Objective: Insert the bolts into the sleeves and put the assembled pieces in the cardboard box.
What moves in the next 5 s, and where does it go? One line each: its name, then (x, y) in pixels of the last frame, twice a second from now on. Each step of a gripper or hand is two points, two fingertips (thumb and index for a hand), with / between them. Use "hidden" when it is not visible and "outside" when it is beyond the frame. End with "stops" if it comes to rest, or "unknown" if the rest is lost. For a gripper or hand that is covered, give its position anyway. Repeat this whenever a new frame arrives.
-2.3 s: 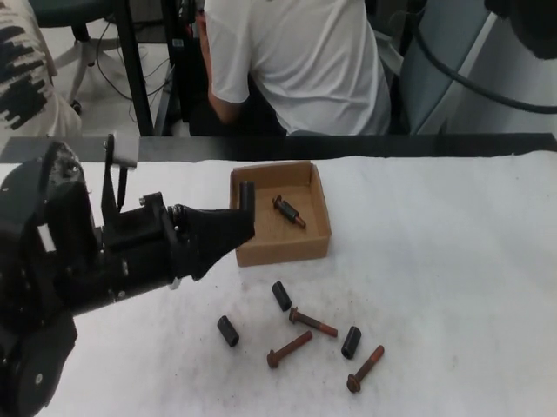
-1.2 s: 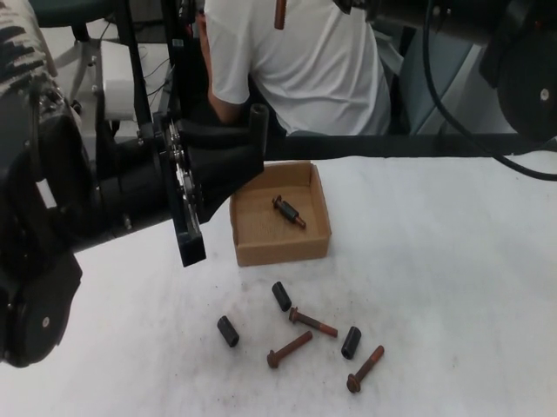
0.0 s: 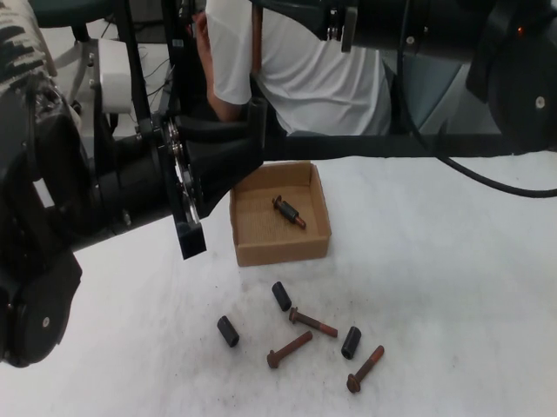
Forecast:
black sleeve: (257, 126) (257, 123) (254, 117) (252, 111) (252, 110) (252, 109) (252, 109) (256, 143) (260, 186) (259, 216) (263, 227)
rusty bolt: (258, 29) (259, 41) (255, 44) (250, 48) (250, 51) (251, 74) (252, 107) (256, 147) (260, 188) (258, 219) (261, 229)
left gripper: (257, 129)/(261, 155) (256, 128)/(260, 152) (254, 121)/(259, 145) (252, 114)/(258, 137) (252, 114)/(258, 138) (252, 113)/(258, 136) (252, 112)/(258, 136) (254, 146)/(259, 166) (257, 190)/(261, 204) (255, 211)/(262, 228) (251, 199)/(268, 228)
right gripper: (251, 2)/(254, 0) (249, 14)/(253, 17) (244, 18)/(249, 23) (239, 23)/(245, 28) (238, 28)/(244, 33) outside outside outside outside outside outside
hand on the left: (205, 22)/(197, 15) (208, 21)/(197, 14) (212, 37)/(202, 26) (215, 52)/(208, 38) (214, 56)/(207, 41) (212, 55)/(205, 41) (210, 54)/(202, 41) stops
hand on the right: outside (208, 28)/(196, 26) (217, 35)/(201, 36) (226, 43)/(207, 46) (228, 46)/(207, 48) (227, 47)/(204, 47) (226, 48)/(202, 46) (224, 44)/(199, 42) (221, 39)/(197, 39) stops

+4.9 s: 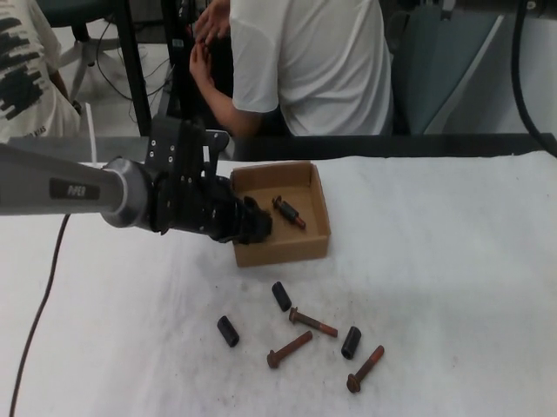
left gripper: (252, 202)/(268, 228) (244, 189)/(265, 225) (213, 129)/(226, 151) (187, 222)/(192, 253) (162, 316)/(158, 356) (157, 334)/(151, 376) (157, 332)/(151, 374) (153, 337)/(145, 380) stops
right gripper: outside (331, 7)/(338, 2) (379, 146)/(387, 127) (330, 219)/(347, 203) (281, 292)/(306, 278) (269, 311)/(292, 307) (253, 339)/(278, 342) (229, 328)/(251, 325) (231, 327)/(253, 322) (233, 327)/(256, 320) (225, 314)/(246, 303)

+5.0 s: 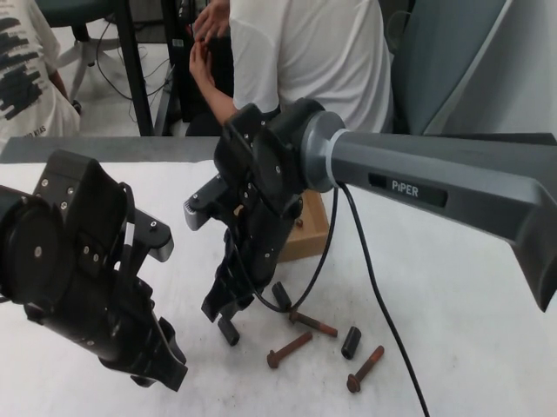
left gripper: (152, 339)/(144, 382) (152, 339)/(144, 382) (152, 339)/(144, 382) (151, 339)/(144, 382) (139, 332)/(131, 375) stops
right gripper: (225, 314)/(246, 303) (223, 321)/(245, 310) (223, 331)/(245, 321) (223, 342)/(243, 329) (218, 333)/(238, 321) (221, 336)/(241, 323) stops
hand on the left: (210, 52)/(199, 40) (210, 52)/(199, 40) (211, 56)/(200, 43) (219, 63)/(214, 47) (217, 49)/(207, 36) (214, 48)/(204, 35) (214, 48)/(203, 35) (214, 48)/(202, 35) (213, 48)/(201, 34) stops
hand on the right: (219, 36)/(196, 38) (219, 36)/(196, 37) (220, 36)/(206, 28) (221, 36)/(210, 32) (219, 37)/(207, 40) (219, 38)/(205, 38) (221, 41)/(203, 39) (222, 42)/(202, 39) (223, 42)/(201, 38) (223, 41)/(199, 37) (220, 39)/(197, 36)

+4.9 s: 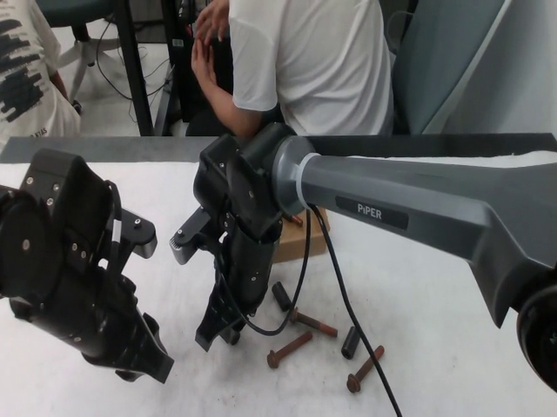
black sleeve: (228, 331) (228, 331) (227, 333) (228, 332) (231, 326) (252, 184) (284, 48) (298, 31) (307, 41) (312, 47) (313, 41)
left gripper: (138, 333)/(130, 377) (138, 333)/(130, 377) (138, 333)/(130, 378) (138, 334)/(130, 378) (138, 334)/(130, 378) (151, 319)/(149, 362) (183, 292)/(185, 336) (214, 301)/(226, 336) (245, 318)/(268, 343) (265, 336)/(295, 356) (273, 339)/(300, 360)
right gripper: (225, 339)/(242, 326) (224, 341)/(242, 328) (223, 342)/(240, 331) (223, 342)/(238, 332) (227, 333)/(239, 327) (247, 187)/(258, 181) (284, 59)/(284, 43) (300, 45)/(298, 25) (310, 55)/(307, 35) (316, 60)/(313, 40) (316, 54)/(314, 34)

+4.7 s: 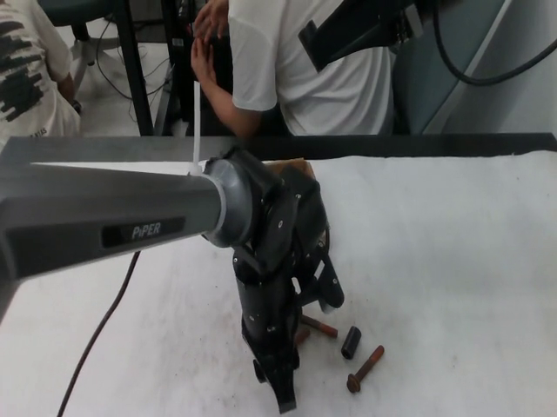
black sleeve: (312, 46) (313, 37) (313, 37) (313, 37) (313, 37) (313, 37) (313, 37) (313, 37) (313, 37) (326, 45) (337, 43)
rusty bolt: (289, 350) (289, 350) (289, 350) (290, 351) (291, 352) (292, 352) (292, 353) (286, 360) (245, 378) (204, 313) (191, 347)
left gripper: (268, 343)/(296, 365) (276, 336)/(303, 356) (277, 338)/(304, 358) (283, 344)/(297, 356) (288, 347)/(294, 356) (289, 347)/(295, 356) (290, 348)/(296, 356) (282, 355)/(287, 365) (241, 374)/(246, 386) (200, 309)/(208, 321) (184, 349)/(197, 354)
right gripper: (316, 59)/(313, 39) (317, 51)/(314, 31) (317, 51)/(314, 31) (317, 51)/(314, 31) (317, 51)/(314, 31) (317, 51)/(314, 31) (317, 51)/(314, 31) (317, 51)/(314, 31) (317, 51)/(314, 31) (329, 58)/(327, 39) (340, 56)/(338, 36)

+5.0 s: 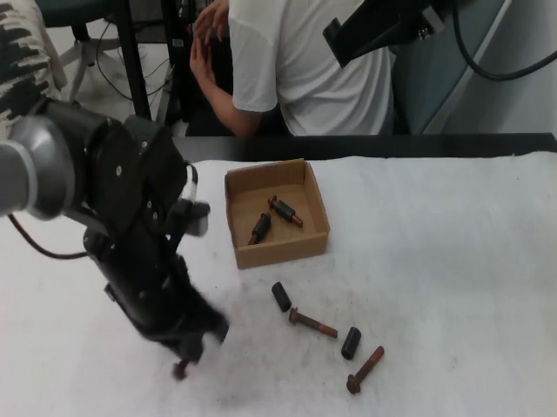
black sleeve: (337, 43) (337, 43) (336, 43) (333, 40) (332, 39) (331, 39) (331, 38) (329, 37) (328, 36) (330, 33) (342, 23)
rusty bolt: (191, 347) (192, 321) (187, 320) (197, 324) (200, 325) (200, 325) (200, 325) (200, 325) (200, 325) (203, 316) (217, 274)
left gripper: (184, 349)/(197, 354) (201, 317)/(200, 328) (199, 317)/(195, 329) (210, 306)/(192, 346) (188, 295)/(189, 339) (191, 294)/(185, 334) (200, 296)/(184, 331) (201, 304)/(189, 332) (203, 312)/(195, 332) (208, 311)/(203, 325) (223, 269)/(219, 283)
right gripper: (340, 56)/(338, 36) (340, 56)/(338, 36) (340, 56)/(337, 36) (337, 54)/(334, 34) (335, 52)/(333, 33) (334, 52)/(332, 33) (333, 51)/(331, 32) (332, 50)/(330, 31) (331, 49)/(329, 30) (333, 46)/(331, 28) (346, 35)/(343, 17)

